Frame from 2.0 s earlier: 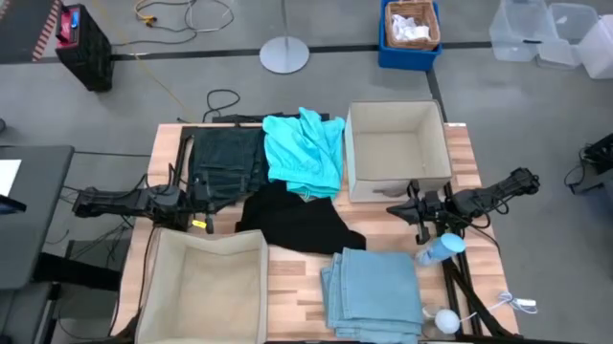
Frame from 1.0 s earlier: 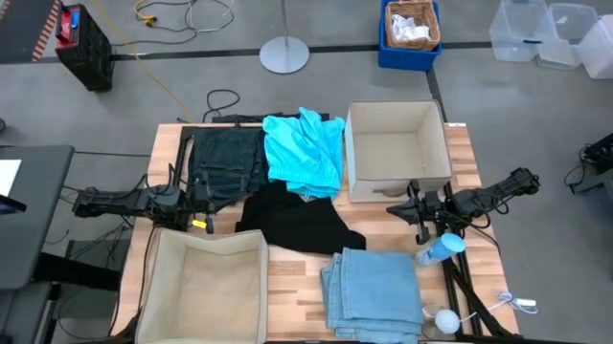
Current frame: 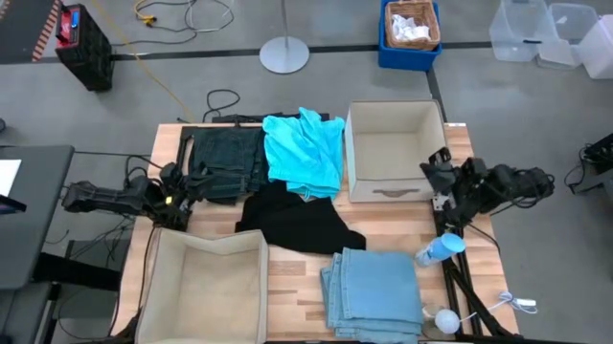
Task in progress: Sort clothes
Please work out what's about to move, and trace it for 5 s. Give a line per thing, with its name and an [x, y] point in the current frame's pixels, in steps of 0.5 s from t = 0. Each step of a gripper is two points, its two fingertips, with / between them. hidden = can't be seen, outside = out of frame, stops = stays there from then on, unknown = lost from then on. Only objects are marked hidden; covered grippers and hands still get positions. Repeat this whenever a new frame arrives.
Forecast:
robot's left gripper: [214, 174]/[214, 174] [224, 163]/[224, 163] [225, 151]/[225, 151] [228, 158]/[228, 158] [238, 164]/[238, 164] [253, 167]/[253, 167] stops
robot's right gripper: [423, 168]/[423, 168] [416, 143]/[416, 143] [342, 147]/[342, 146] [290, 184]/[291, 182] [326, 255]/[331, 237] [354, 289]/[357, 268] [367, 323]/[369, 302] [374, 332]/[377, 312] [369, 320]/[372, 302] [365, 310]/[366, 305] [366, 309]/[366, 309]

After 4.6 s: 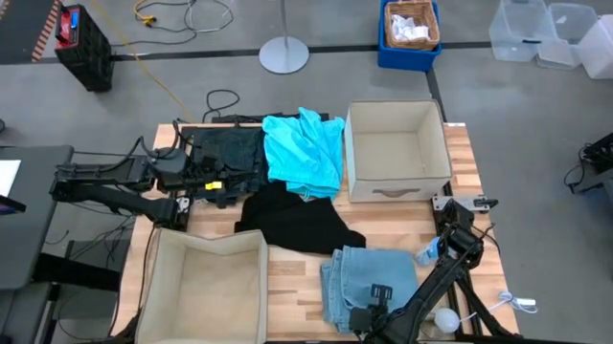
light blue jeans: [371, 291] [369, 290] [358, 294] [343, 287] [336, 259] [352, 185] [384, 115] [388, 105] [388, 104] [385, 117] [388, 127]
robot's right gripper: [365, 309]/[366, 307] [367, 307]/[367, 307] [370, 303]/[370, 303] [363, 287]/[363, 287] [358, 247]/[358, 247] [387, 159]/[387, 159] [433, 84]/[433, 84] [441, 65]/[441, 65] [407, 67]/[407, 67] [398, 87]/[398, 87] [412, 111]/[412, 111]

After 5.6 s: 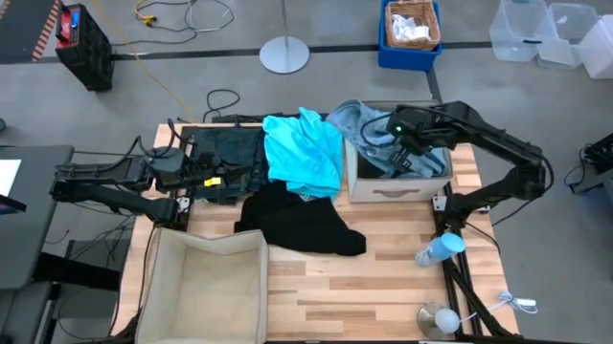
light blue jeans: [392, 140] [401, 150] stops
robot's left gripper: [250, 163]/[250, 163] [250, 163]/[250, 163] [250, 163]/[250, 163] [250, 163]/[250, 163] [241, 147]/[242, 148] [238, 146]/[244, 149] [235, 152]/[244, 154] [230, 164]/[243, 170] [229, 174]/[243, 182] [233, 179]/[242, 184] [237, 181]/[239, 182]
robot's right gripper: [407, 141]/[407, 141] [413, 153]/[413, 153] [406, 152]/[412, 146] [386, 122]/[400, 109] [337, 126]/[346, 108] [299, 154]/[307, 136] [295, 157]/[302, 138] [294, 164]/[301, 145] stops

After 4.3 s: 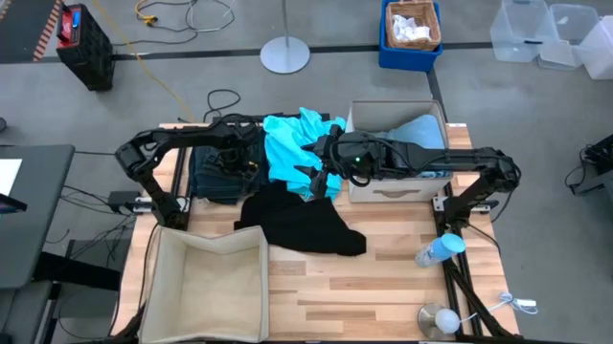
robot's left gripper: [230, 178]/[243, 185] [238, 181]/[239, 182] [236, 176]/[236, 176] [225, 150]/[225, 150] [222, 153]/[223, 153] [226, 159]/[231, 162] [205, 155]/[217, 159] [193, 159]/[206, 160] [191, 175]/[203, 175] [193, 176]/[206, 176] [201, 149]/[213, 147]

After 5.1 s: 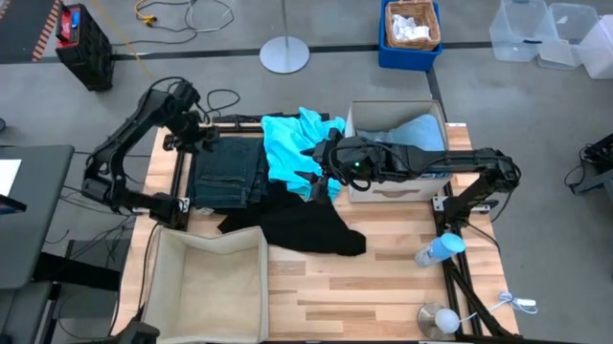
beige fabric bin: [207, 286] [207, 286] [207, 286] [207, 286] [207, 286] [206, 288] [206, 289] [206, 292] [210, 301] [213, 307] [216, 309]
robot's left gripper: [200, 152]/[213, 150] [230, 109]/[241, 109] [236, 104]/[247, 107] [238, 124]/[246, 130] [238, 112]/[247, 118] [234, 103]/[245, 108] [233, 125]/[241, 132] [246, 128]/[250, 136] [247, 140]/[250, 149] [249, 146]/[251, 155] [248, 149]/[248, 150]

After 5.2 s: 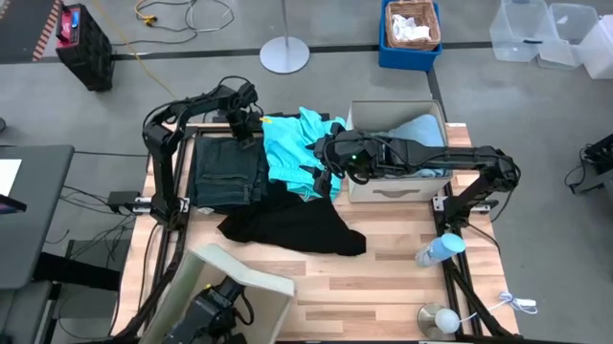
dark denim jeans: [228, 172] [234, 161] [237, 146] [231, 141] [229, 139] [229, 139] [229, 139] [229, 139] [229, 134] [229, 120] [230, 100]
robot's left gripper: [248, 149]/[248, 149] [244, 127]/[244, 127] [242, 109]/[242, 110] [237, 102]/[237, 103] [235, 102]/[235, 102] [235, 102]/[235, 102] [236, 102]/[236, 102] [236, 102]/[236, 102] [235, 101]/[235, 102] [227, 83]/[227, 83] [217, 69]/[217, 70]
robot's right gripper: [299, 166]/[305, 147] [299, 166]/[305, 147] [299, 166]/[305, 147] [299, 166]/[305, 147] [305, 153]/[315, 140] [300, 160]/[311, 148] [300, 169]/[311, 158] [300, 184]/[310, 174] [299, 190]/[309, 180] stops

